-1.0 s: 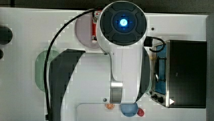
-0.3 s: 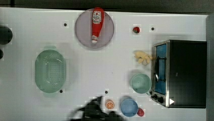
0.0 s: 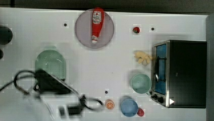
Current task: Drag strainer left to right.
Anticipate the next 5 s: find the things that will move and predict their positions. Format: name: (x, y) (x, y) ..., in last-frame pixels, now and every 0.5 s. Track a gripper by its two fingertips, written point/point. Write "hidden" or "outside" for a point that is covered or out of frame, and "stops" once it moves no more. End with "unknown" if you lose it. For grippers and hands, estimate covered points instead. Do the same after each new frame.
green oval strainer: (50, 71) (50, 71) (50, 71) (50, 71) (51, 71) (53, 73) (61, 73) (75, 73) (89, 72) (100, 72) (109, 72)
gripper: (81, 100)/(59, 84) (55, 89)/(42, 76) (48, 87)/(43, 72) (54, 82)/(52, 69) (60, 82)/(59, 68) (64, 81)/(63, 68) (73, 78)/(73, 64) (84, 80)/(84, 66) (97, 80)/(98, 67) (108, 79)/(108, 66) (117, 79)/(118, 66)

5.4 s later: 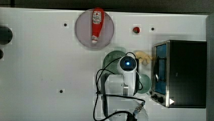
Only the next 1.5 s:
gripper: (124, 80)/(125, 67) (125, 79)/(123, 66) (126, 79)/(122, 63) (129, 78)/(117, 57)

